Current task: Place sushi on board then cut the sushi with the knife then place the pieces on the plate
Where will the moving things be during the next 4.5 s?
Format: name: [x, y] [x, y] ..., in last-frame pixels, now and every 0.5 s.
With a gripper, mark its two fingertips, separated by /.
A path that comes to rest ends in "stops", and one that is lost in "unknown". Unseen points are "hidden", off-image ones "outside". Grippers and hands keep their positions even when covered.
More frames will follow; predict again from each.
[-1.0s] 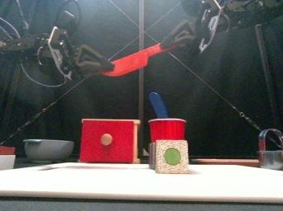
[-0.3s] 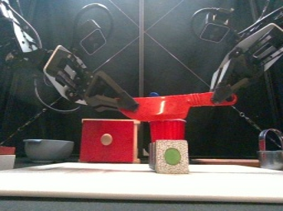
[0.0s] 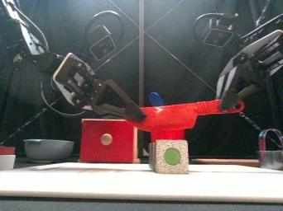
red plastic knife: [178, 116] [174, 126] [174, 128] [173, 142] [173, 135] [176, 120] [177, 130] [179, 141] [182, 139] [186, 125]
left gripper: [145, 118]/[142, 116] [142, 129]/[140, 127] [141, 130]/[139, 128] [140, 145]/[137, 143] [139, 136]/[137, 134] [140, 120]/[137, 118] [140, 131]/[137, 129] [140, 141]/[137, 139] [142, 140]/[139, 137] [146, 124]/[143, 122]
right gripper: [222, 109]/[218, 106] [218, 120]/[215, 117] [219, 125]/[216, 121] [217, 138]/[213, 135] [217, 132]/[213, 129] [223, 117]/[218, 114] [225, 128]/[220, 124] [228, 138]/[221, 134] [233, 137]/[226, 133] [239, 124]/[232, 120]

